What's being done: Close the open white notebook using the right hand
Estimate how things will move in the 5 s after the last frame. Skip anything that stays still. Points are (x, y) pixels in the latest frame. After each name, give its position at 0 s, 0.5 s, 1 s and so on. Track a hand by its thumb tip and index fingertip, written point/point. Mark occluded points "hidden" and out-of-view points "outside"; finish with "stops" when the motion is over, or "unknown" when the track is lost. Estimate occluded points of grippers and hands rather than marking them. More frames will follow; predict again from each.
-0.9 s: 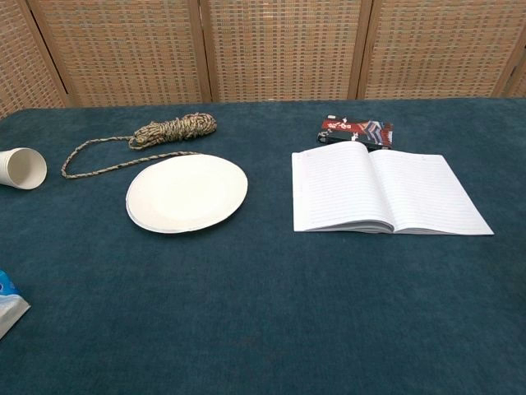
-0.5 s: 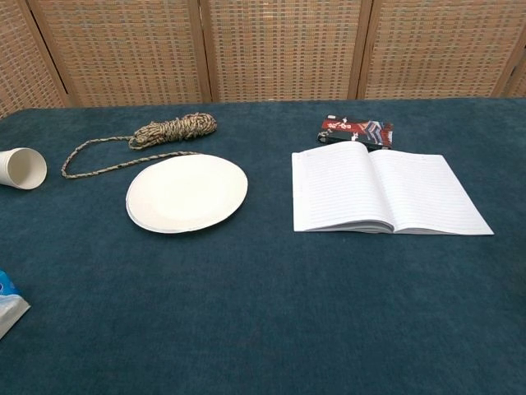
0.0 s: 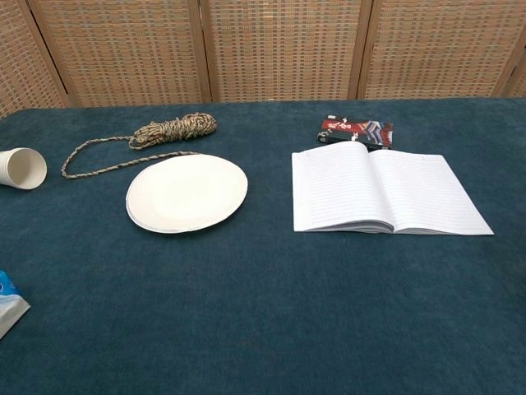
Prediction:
white lined notebook: (385, 190) (385, 190) (385, 190) (385, 190) (385, 190) (385, 190) (385, 190) (385, 190) (385, 190) (389, 185) (390, 176)
right robot hand: outside (454, 193)/(409, 92) (394, 200)/(351, 100) (328, 211)/(290, 117) (302, 224)/(270, 147) (314, 233)/(284, 165) (328, 233)/(301, 170) (333, 234)/(306, 171) (335, 234)/(310, 173) (338, 221)/(315, 163) (341, 194)/(322, 155)

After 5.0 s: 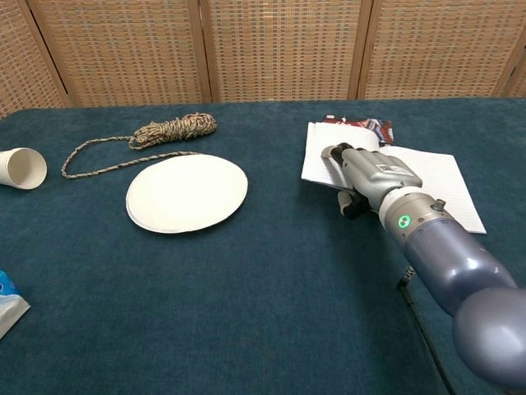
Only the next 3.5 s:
white lined notebook: (390, 176) (395, 168) (406, 165) (413, 163) (420, 161) (430, 160) (439, 172) (440, 181)
right robot hand: (341, 194)/(322, 155) (349, 179)/(339, 129) (363, 174)/(355, 122) (378, 167)/(371, 110) (394, 161)/(391, 101) (417, 162)/(423, 102) (454, 161)/(458, 103) (476, 179)/(474, 105)

